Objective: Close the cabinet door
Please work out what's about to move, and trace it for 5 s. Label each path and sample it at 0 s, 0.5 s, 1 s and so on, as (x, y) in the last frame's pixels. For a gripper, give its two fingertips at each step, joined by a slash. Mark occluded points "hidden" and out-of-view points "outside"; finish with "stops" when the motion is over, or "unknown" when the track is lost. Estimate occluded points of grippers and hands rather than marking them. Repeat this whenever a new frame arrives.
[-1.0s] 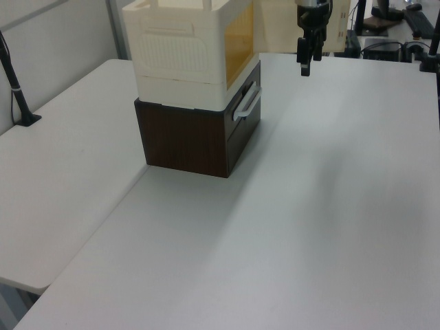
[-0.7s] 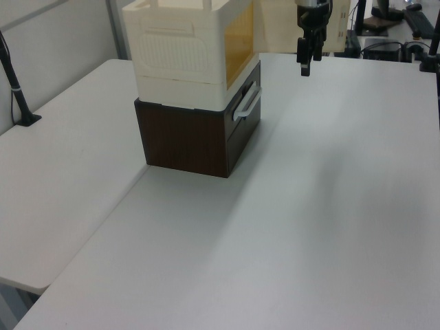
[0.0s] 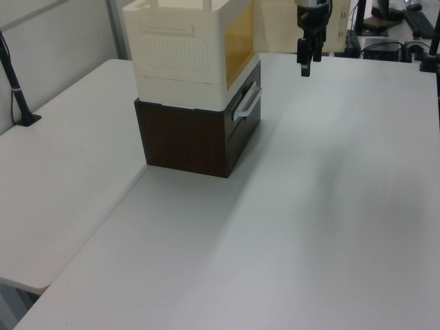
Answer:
cream cabinet door with orange handle: (304, 23) (304, 23) (304, 23) (304, 23) (304, 23) (304, 23) (303, 23) (284, 41) (250, 45) (241, 45) (239, 45)
gripper: (317, 60)/(306, 75) (313, 69)/(309, 75) (310, 69)/(310, 69) (306, 27)/(306, 28) outside outside outside (301, 5)/(301, 5) (289, 10)/(289, 10) (257, 20)/(256, 20) (246, 22)/(246, 23)

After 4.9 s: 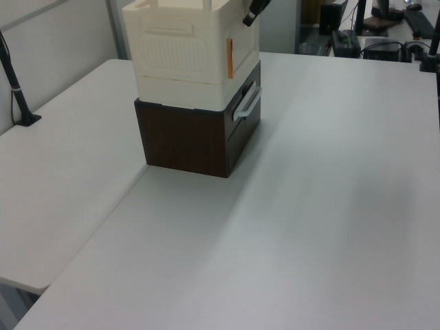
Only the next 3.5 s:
gripper: (246, 22)/(246, 23) (246, 23)/(246, 23) (274, 44)/(273, 44) (306, 49)/(306, 50) (323, 53)/(318, 64) (320, 49)/(312, 63) stops

